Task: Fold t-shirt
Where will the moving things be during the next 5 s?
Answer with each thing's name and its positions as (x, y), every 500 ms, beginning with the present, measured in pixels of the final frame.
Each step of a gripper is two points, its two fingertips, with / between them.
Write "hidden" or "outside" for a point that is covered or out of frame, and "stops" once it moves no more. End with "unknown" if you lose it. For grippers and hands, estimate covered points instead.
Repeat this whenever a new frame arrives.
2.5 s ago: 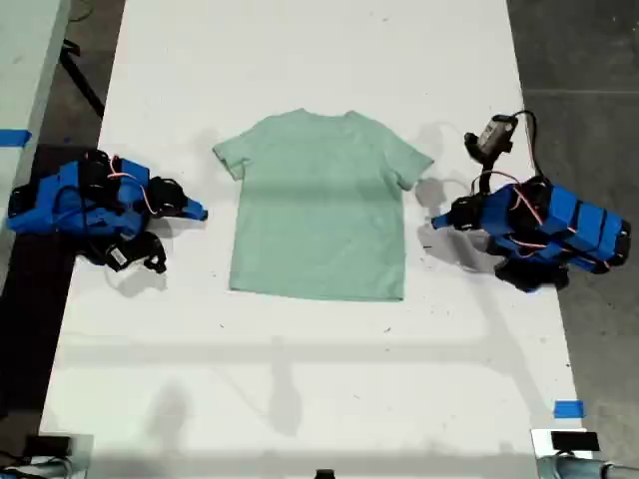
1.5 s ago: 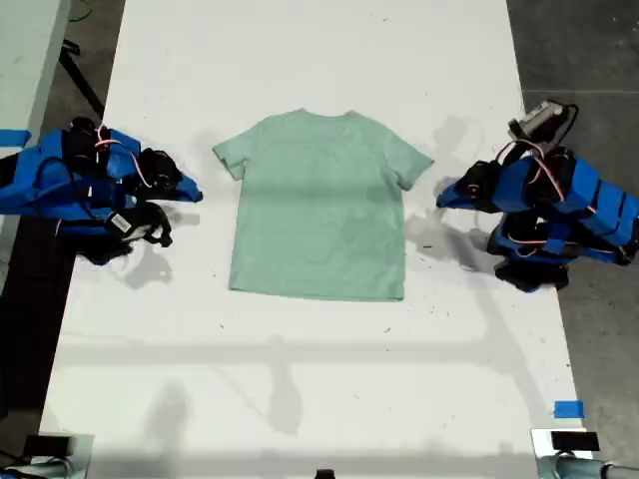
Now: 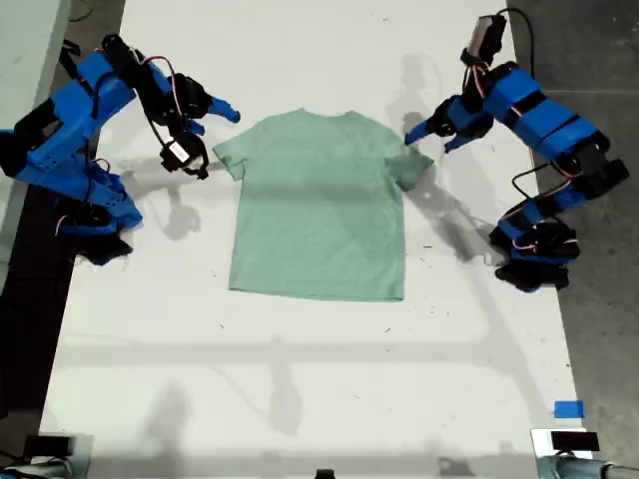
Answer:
mint green t-shirt: (321, 204) (321, 204) (336, 202) (334, 202) (331, 202) (330, 202) (330, 202) (326, 200) (320, 198) (313, 196) (314, 196)
robot's left gripper: (206, 132)/(234, 125) (208, 133)/(235, 126) (207, 134)/(234, 128) (207, 136)/(233, 130) (207, 139)/(233, 134) (209, 141)/(236, 136) (228, 144)/(256, 139) (239, 148)/(262, 143) (233, 139)/(235, 138) (230, 120)/(231, 120) (256, 109)/(257, 108)
robot's right gripper: (448, 148)/(417, 140) (439, 168)/(411, 164) (438, 163)/(436, 163) (405, 131)/(403, 131) (360, 162)/(354, 161) (383, 125)/(361, 121) (415, 146)/(398, 143) (424, 156)/(410, 154) (426, 158)/(415, 156) (430, 163)/(420, 161) (429, 164)/(419, 161)

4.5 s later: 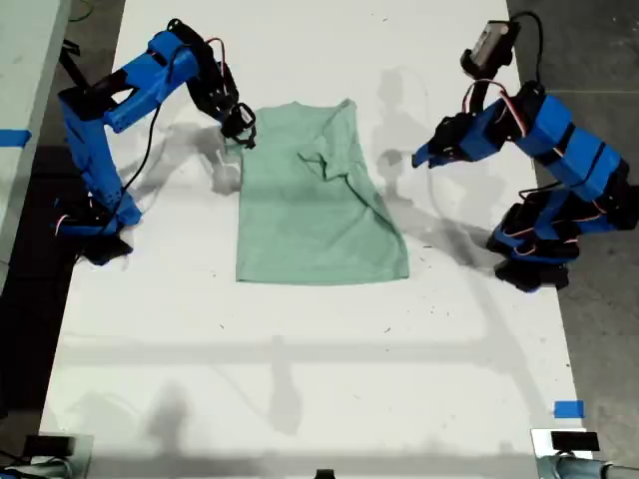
robot's left gripper: (230, 120)/(231, 120) (256, 109)/(257, 108) (307, 122)/(308, 122) (335, 115)/(355, 116) (282, 153)/(306, 157) (259, 186)/(285, 191) stops
robot's right gripper: (430, 163)/(420, 161) (429, 164)/(419, 161) (430, 171)/(422, 168) (431, 174)/(422, 172) (431, 197)/(414, 195) (425, 214)/(402, 215) (417, 227)/(395, 230) (408, 236)/(405, 237) (407, 233)/(406, 233) (378, 228)/(378, 228) (344, 242)/(342, 243)

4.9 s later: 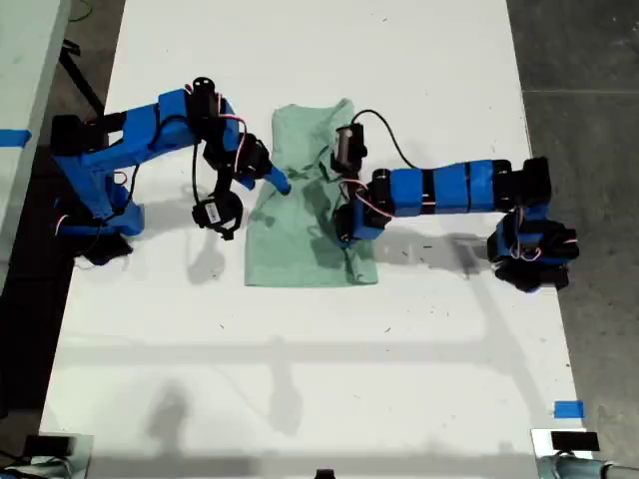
mint green t-shirt: (313, 198) (313, 198) (313, 198) (313, 198) (309, 198) (303, 199) (301, 201) (306, 201) (311, 201) stops
robot's left gripper: (256, 187)/(282, 193) (251, 188)/(278, 194) (233, 236)/(262, 243) (239, 243)/(266, 246) (244, 245)/(259, 247) (244, 240)/(247, 241) (246, 221)/(247, 221) (284, 233)/(285, 233) (299, 242)/(300, 242) (313, 226)/(338, 229) (251, 190)/(276, 191)
robot's right gripper: (345, 242)/(345, 242) (352, 226)/(323, 230) (368, 218)/(344, 222) (371, 220)/(350, 224) (372, 222)/(352, 225) (370, 222)/(351, 225) (374, 222)/(355, 225) (376, 222)/(357, 226) (379, 222)/(360, 225) (381, 222)/(362, 224) (390, 214)/(372, 215)

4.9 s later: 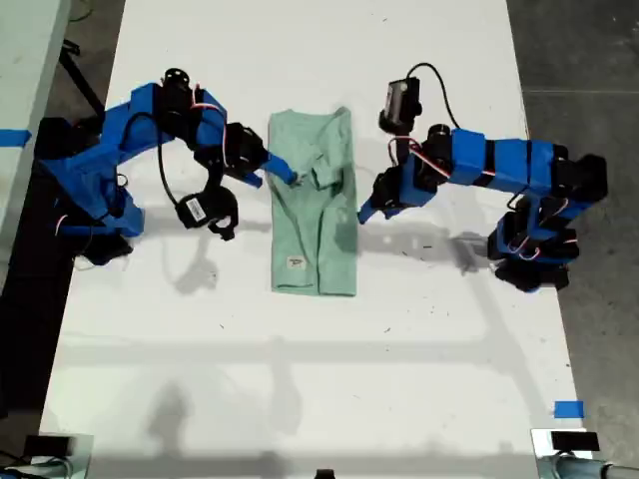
mint green t-shirt: (313, 202) (313, 202) (312, 202) (311, 202) (310, 202) (307, 212) (302, 218) (300, 196) (298, 185) stops
robot's left gripper: (264, 185)/(289, 184) (233, 234)/(259, 236) (257, 256)/(282, 259) (269, 269)/(290, 272) (274, 274)/(277, 274) (266, 287)/(267, 287) (261, 298)/(262, 298) (283, 199)/(284, 199) (272, 152)/(272, 152) (250, 134)/(272, 128) (216, 128)/(228, 124)
robot's right gripper: (385, 215)/(367, 216) (395, 235)/(370, 236) (383, 254)/(357, 254) (366, 275)/(342, 277) (350, 284)/(342, 285) (357, 285)/(356, 285) (348, 288)/(347, 288) (341, 201)/(340, 201) (331, 161)/(330, 161) (361, 141)/(335, 140) (424, 117)/(405, 113)

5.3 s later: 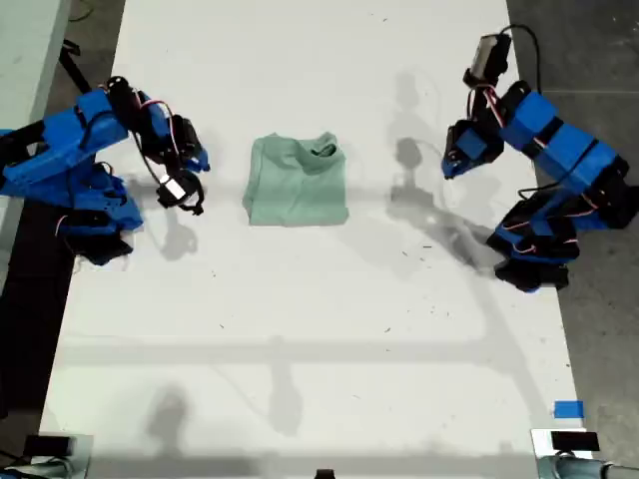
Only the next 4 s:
robot's left gripper: (203, 165)/(207, 165) (202, 210)/(202, 210) (203, 216)/(206, 214) (203, 217)/(207, 214) (203, 217)/(207, 214) (203, 224)/(212, 221) stops
robot's right gripper: (452, 169)/(449, 169) (443, 220)/(442, 220) (376, 199)/(376, 199) (312, 196)/(312, 196) (333, 130)/(333, 130) (373, 109)/(373, 108) (428, 228)/(428, 228) (432, 235)/(432, 235) (432, 234)/(431, 234)

